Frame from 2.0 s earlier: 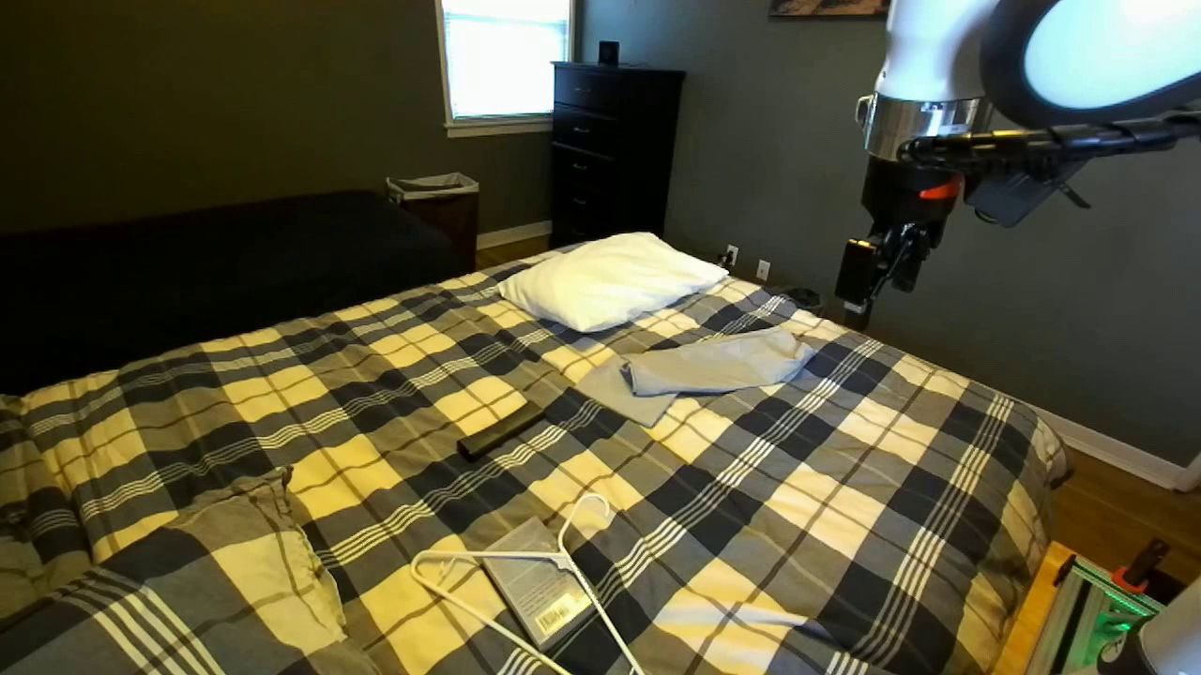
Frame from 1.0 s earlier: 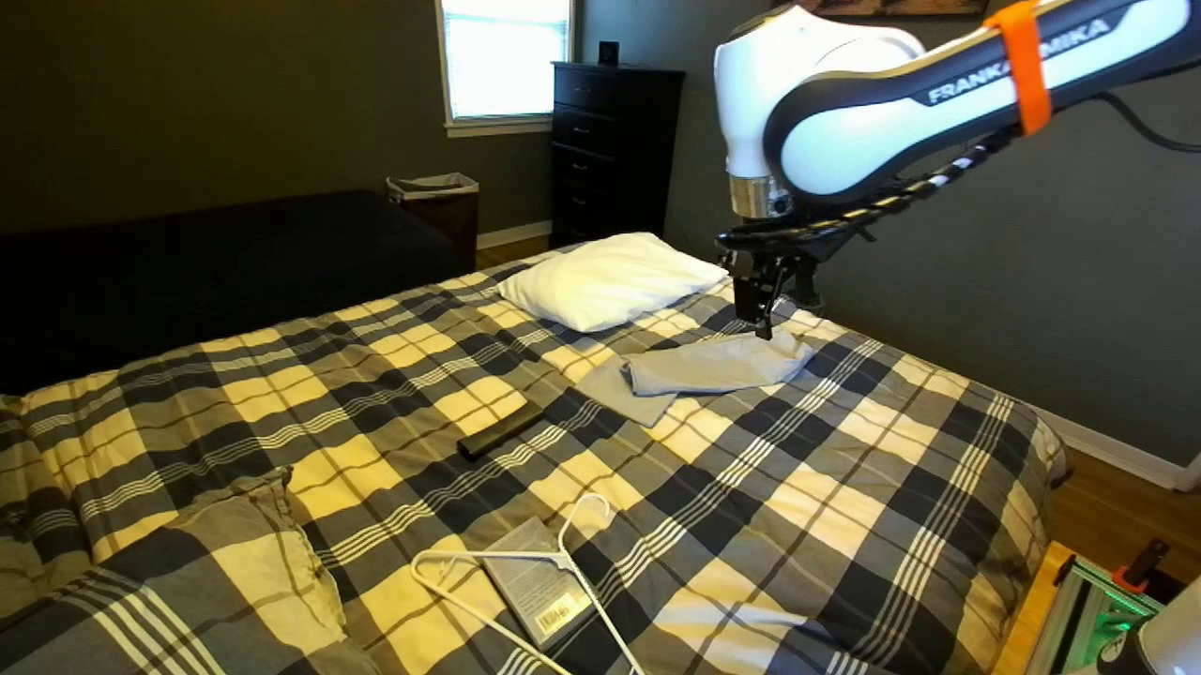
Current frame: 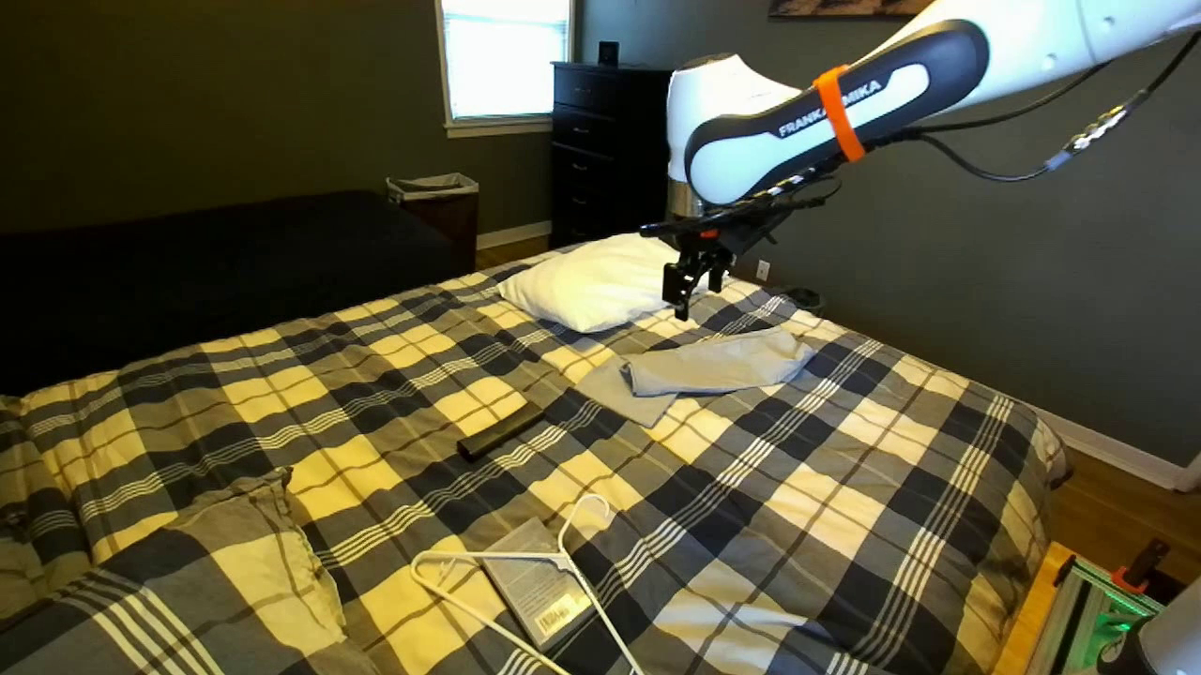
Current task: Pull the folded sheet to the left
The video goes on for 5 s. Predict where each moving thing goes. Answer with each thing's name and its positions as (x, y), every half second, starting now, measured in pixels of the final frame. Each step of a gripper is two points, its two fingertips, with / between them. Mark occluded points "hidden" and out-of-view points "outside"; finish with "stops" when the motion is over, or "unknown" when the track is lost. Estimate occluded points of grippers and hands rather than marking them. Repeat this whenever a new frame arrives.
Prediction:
gripper: (712, 291)/(683, 318) (657, 343)/(635, 363) (673, 367)/(643, 384) (672, 364)/(641, 380) (691, 383)/(663, 404) (692, 381)/(665, 404) (675, 375)/(653, 404) (668, 377)/(646, 406) (654, 366)/(630, 393) (640, 376)/(617, 405) (635, 374)/(613, 403)

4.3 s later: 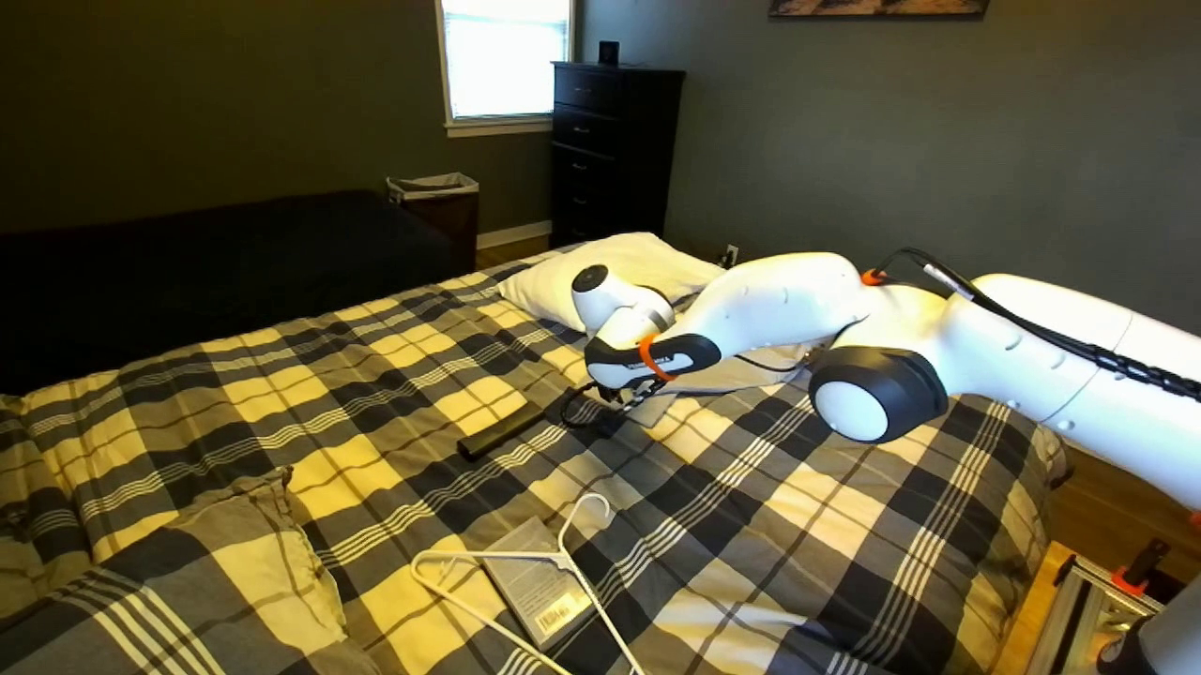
gripper: (646, 371)/(622, 399) (636, 376)/(613, 405) (625, 376)/(606, 407) (627, 381)/(608, 413) (631, 365)/(611, 396) (633, 371)/(613, 402) (633, 381)/(613, 412) (642, 390)/(624, 419) (637, 402)/(630, 413) stops

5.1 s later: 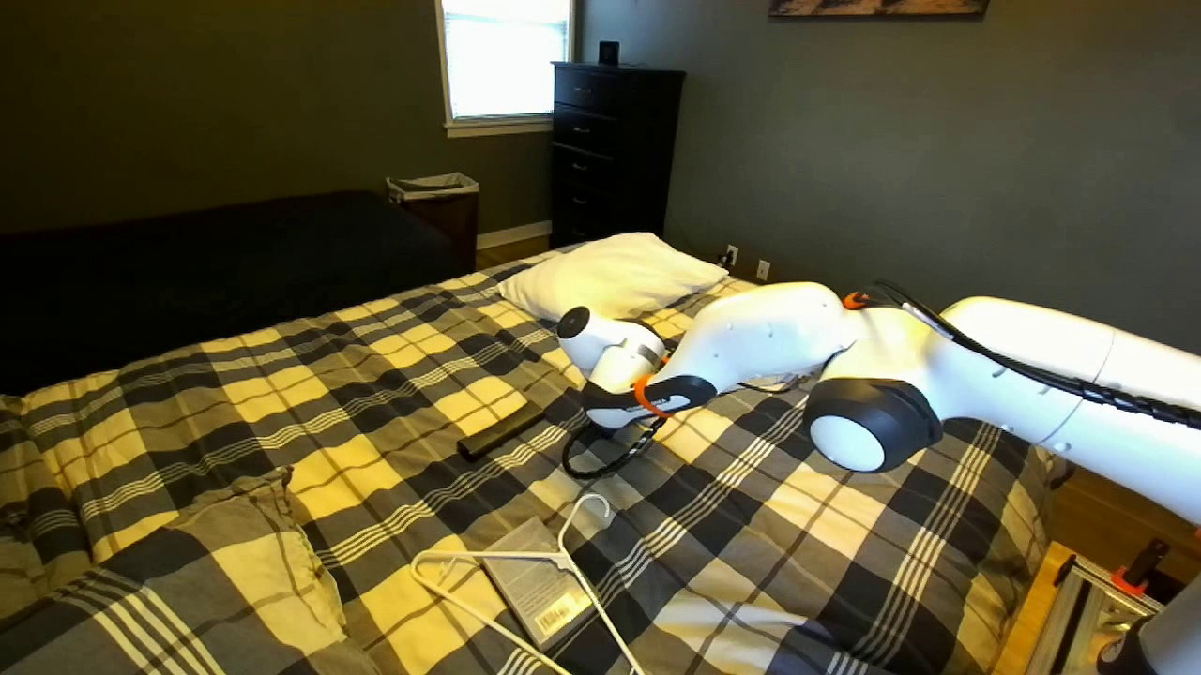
small folded grey sheet: (631, 386) (631, 386) (631, 386) (630, 386) (626, 385) (573, 384) (506, 402) (491, 417) (512, 412) stops
gripper: (641, 409)/(637, 413) (646, 398)/(629, 421) (651, 393)/(628, 423) (655, 399)/(642, 415) (647, 405)/(645, 408) (584, 394)/(582, 397) (514, 419)/(512, 423) (507, 429)/(505, 447) (552, 383)/(548, 415) (555, 379)/(555, 408) (544, 358)/(548, 388)

